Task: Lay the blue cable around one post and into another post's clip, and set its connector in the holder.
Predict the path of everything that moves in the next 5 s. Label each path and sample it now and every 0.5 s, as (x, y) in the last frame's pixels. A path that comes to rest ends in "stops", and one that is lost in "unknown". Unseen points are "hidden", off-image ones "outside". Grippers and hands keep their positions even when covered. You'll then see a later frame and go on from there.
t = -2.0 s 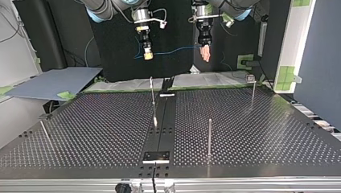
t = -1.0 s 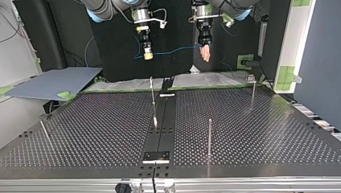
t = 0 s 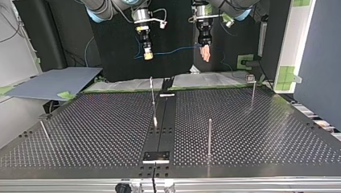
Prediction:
blue cable: (180, 50) (180, 50) (180, 50) (180, 49) (180, 47) (180, 45) (179, 48) (179, 52) (179, 58) (179, 70) (178, 79)
robot's left gripper: (205, 52) (205, 52) (205, 52) (205, 52) (205, 52) (202, 43) (201, 41) (200, 46) (201, 58) (202, 69) (218, 80)
robot's right gripper: (149, 56) (149, 56) (149, 56) (148, 55) (148, 52) (148, 52) (148, 52) (147, 56) (144, 69) (139, 82) (126, 95)

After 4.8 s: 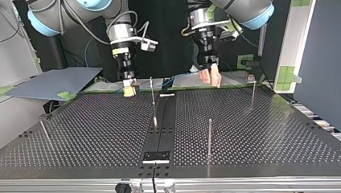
blue cable: (178, 76) (178, 84) (182, 97) (189, 109) (193, 120) (194, 132) (192, 141) (186, 138) (185, 133) (184, 129) (184, 126)
robot's left gripper: (210, 76) (224, 88) (232, 106) (238, 126) (245, 141) (245, 154) (240, 157) (232, 146) (231, 140) (229, 135) (231, 134)
robot's right gripper: (131, 91) (118, 100) (129, 109) (139, 114) (145, 118) (138, 135) (131, 149) (123, 151) (125, 143) (122, 136) (122, 127)

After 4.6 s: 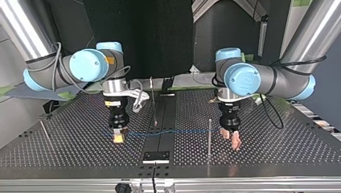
blue cable: (184, 128) (185, 125) (185, 122) (184, 117) (183, 113) (183, 109) (183, 107) (183, 106) (184, 103) (185, 101) (186, 99)
robot's right gripper: (121, 134) (123, 124) (124, 111) (111, 102) (114, 86) (115, 70) (119, 66) (121, 63) (124, 57) (126, 50) (130, 41)

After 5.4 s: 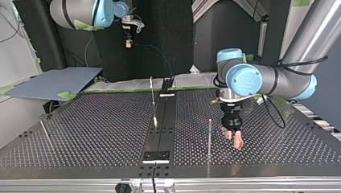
robot's left gripper: (232, 135) (233, 135) (232, 136) (232, 136) (232, 136) (231, 136) (231, 136) (231, 136) (230, 134) (228, 132) (224, 128)
robot's right gripper: (130, 44) (126, 51) (125, 60) (123, 66) (117, 68) (111, 80) (107, 85) (115, 80) stops

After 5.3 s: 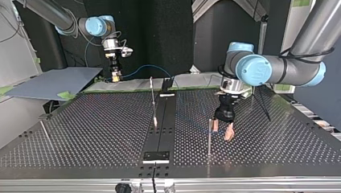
robot's left gripper: (221, 127) (227, 119) (242, 117) (255, 126) (236, 128) (240, 135) (240, 129) (242, 118) (240, 107) (241, 104) (241, 104)

